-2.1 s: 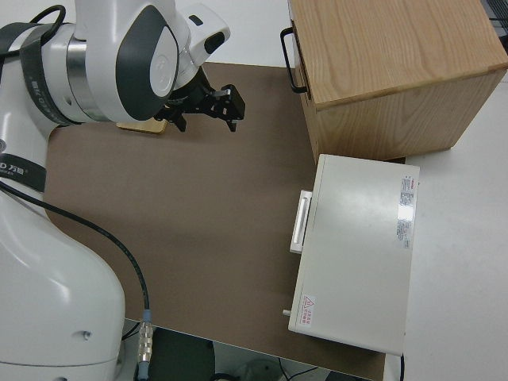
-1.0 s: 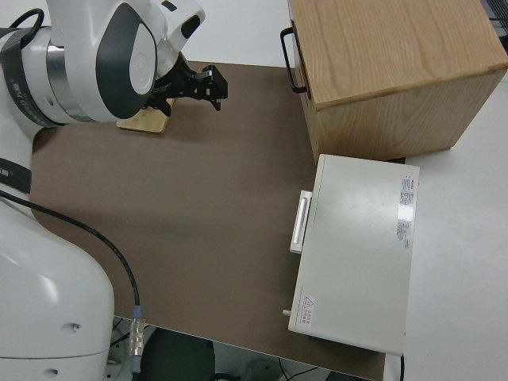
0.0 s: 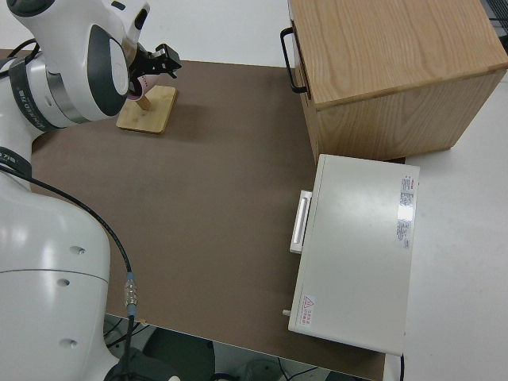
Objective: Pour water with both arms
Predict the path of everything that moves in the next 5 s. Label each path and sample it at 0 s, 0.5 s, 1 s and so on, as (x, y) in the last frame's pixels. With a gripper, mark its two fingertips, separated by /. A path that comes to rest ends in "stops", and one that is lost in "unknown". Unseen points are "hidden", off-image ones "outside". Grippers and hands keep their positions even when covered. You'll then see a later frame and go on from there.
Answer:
right gripper: (136, 94)/(175, 78) (126, 96)/(160, 75) (121, 96)/(151, 72) (121, 93)/(151, 68) (121, 89)/(151, 64) (124, 87)/(154, 62) (126, 85)/(153, 64) (129, 83)/(152, 67) (131, 81)/(150, 70) (135, 79)/(148, 72) (139, 77)/(146, 73)

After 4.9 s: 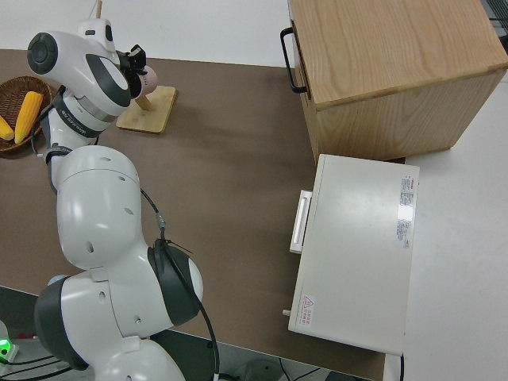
pink mug: (137, 82) (137, 82) (139, 83) (142, 83) (150, 87) (167, 96) (184, 106) (151, 118) (102, 132) (80, 149) (58, 165)
right gripper: (139, 77)/(146, 73) (139, 77)/(147, 73) (141, 77)/(149, 73) (143, 76)/(151, 72) (152, 79)/(160, 76) (172, 89)/(179, 86) (192, 99)/(199, 97) (161, 114)/(167, 114) (112, 132)/(118, 135) (87, 150)/(93, 152) (63, 167)/(68, 169)

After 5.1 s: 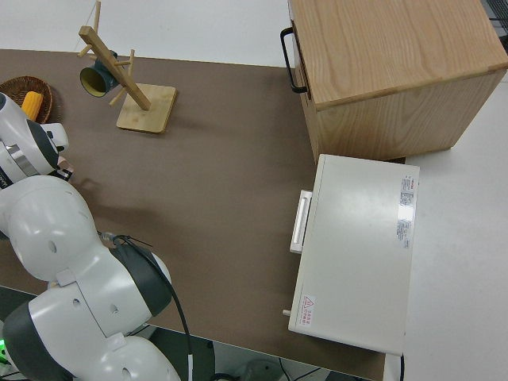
right gripper: (56, 171)/(62, 174) (58, 169)/(65, 173) (59, 167)/(69, 173) (59, 165)/(72, 172) (57, 163)/(75, 171) (54, 161)/(78, 171) (62, 145)/(95, 148) (106, 138)/(145, 138) (156, 132)/(199, 130) (196, 127)/(242, 123) (193, 125)/(241, 122)

